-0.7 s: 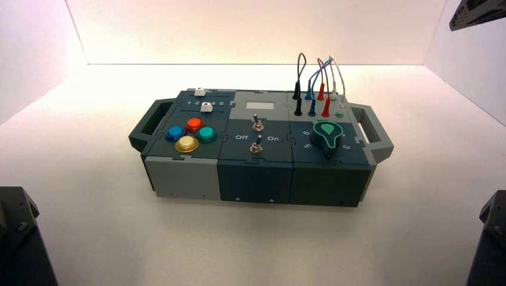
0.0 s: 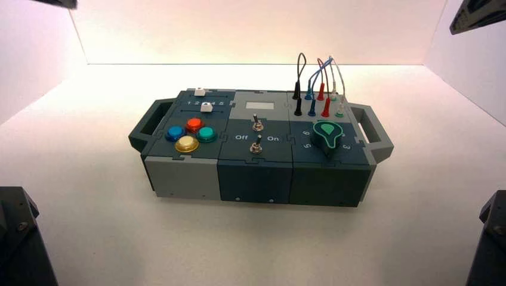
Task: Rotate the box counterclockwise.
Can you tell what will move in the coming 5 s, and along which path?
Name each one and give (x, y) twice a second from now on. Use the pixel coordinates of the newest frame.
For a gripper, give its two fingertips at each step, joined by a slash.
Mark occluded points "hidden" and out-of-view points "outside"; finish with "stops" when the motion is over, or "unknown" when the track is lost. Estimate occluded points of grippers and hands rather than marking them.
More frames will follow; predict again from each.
robot's left gripper: (54, 6)/(54, 6) (115, 40)/(115, 40) outside (178, 23)/(178, 23) (194, 55)/(194, 55) (196, 60)/(197, 60) (202, 66)/(202, 66) (205, 72)/(206, 72) (207, 83)/(207, 83) (208, 92)/(208, 92) (201, 92)/(201, 92)
robot's right gripper: (474, 21)/(475, 21) (413, 28)/(414, 28) (382, 50)/(383, 50) (390, 76)/(391, 77) (385, 104)/(386, 104) (347, 163)/(348, 164) (338, 184)/(339, 184) (326, 188)/(326, 188) (323, 185)/(323, 185) (325, 184)/(326, 184) (332, 186)/(332, 186)

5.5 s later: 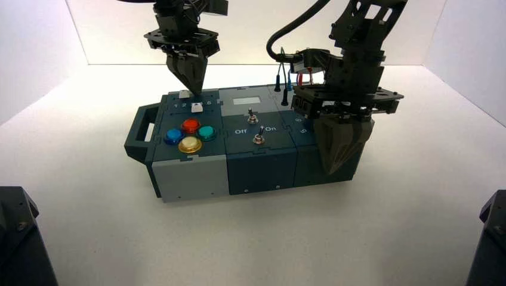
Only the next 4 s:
control box with buttons and wires: (252, 138) (252, 138) (252, 136) (249, 137) (244, 138) (240, 141) (242, 141) (248, 141) (255, 141)
robot's left gripper: (195, 96)/(195, 96) (198, 76)/(198, 76) (188, 93)/(188, 93) (187, 103)/(187, 103) (185, 113)/(185, 113) (181, 122)/(181, 122) (186, 117)/(186, 117) (186, 125)/(186, 125) (190, 99)/(191, 99)
robot's right gripper: (330, 170)/(331, 169) (336, 175)/(337, 175) (338, 173)/(338, 173) (325, 158)/(326, 158) (333, 163)/(333, 163) (333, 147)/(334, 147) (326, 137)/(327, 137) (321, 128)/(322, 128) (320, 92)/(320, 92)

